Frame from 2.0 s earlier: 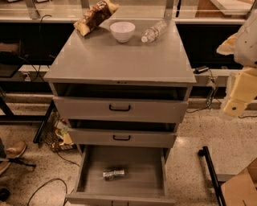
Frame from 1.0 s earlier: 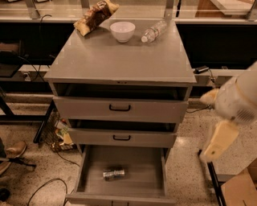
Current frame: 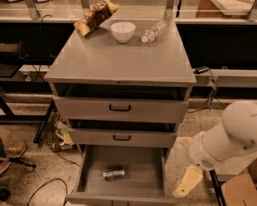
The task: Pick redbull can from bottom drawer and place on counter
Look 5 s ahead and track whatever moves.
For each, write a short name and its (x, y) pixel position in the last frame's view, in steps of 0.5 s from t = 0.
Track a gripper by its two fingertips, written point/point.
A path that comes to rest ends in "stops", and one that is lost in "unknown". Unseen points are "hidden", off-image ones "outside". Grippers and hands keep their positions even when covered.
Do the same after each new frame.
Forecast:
robot gripper: (177, 140)/(176, 195) (163, 158)/(159, 203) (155, 161)/(150, 201) (149, 161)/(145, 198) (141, 165)/(136, 197) (140, 164)/(134, 196) (136, 162)/(131, 194) (131, 159)/(126, 190) (126, 158)/(121, 188) (123, 157)/(118, 187) (118, 157)/(114, 187)

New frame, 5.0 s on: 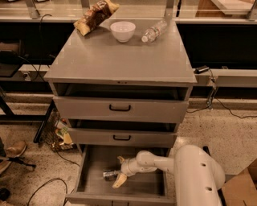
silver redbull can: (114, 174) (114, 174) (114, 174) (116, 173) (118, 173) (129, 171) (145, 166) (153, 152) (162, 139) (168, 128) (168, 125)
robot gripper: (118, 157)/(114, 187) (114, 159)/(112, 184) (111, 166)/(110, 180) (113, 167)/(113, 179) (116, 168)/(115, 179) (126, 165)/(126, 178) (141, 160)/(142, 173) (149, 145)/(151, 160) (157, 131)/(160, 147) (163, 120)/(166, 137) (163, 116)/(167, 134)

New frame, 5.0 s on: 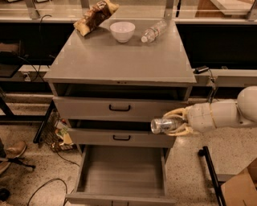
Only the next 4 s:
silver redbull can: (168, 125) (175, 98) (177, 76) (168, 63) (156, 56) (152, 57) (149, 58) stops
robot gripper: (163, 116)/(167, 134) (170, 89)/(174, 107) (172, 66)/(176, 85) (163, 54)/(166, 72) (153, 48)/(155, 64) (149, 50)/(151, 65) (146, 51)/(147, 66) (146, 48)/(148, 69) (150, 37)/(153, 74)

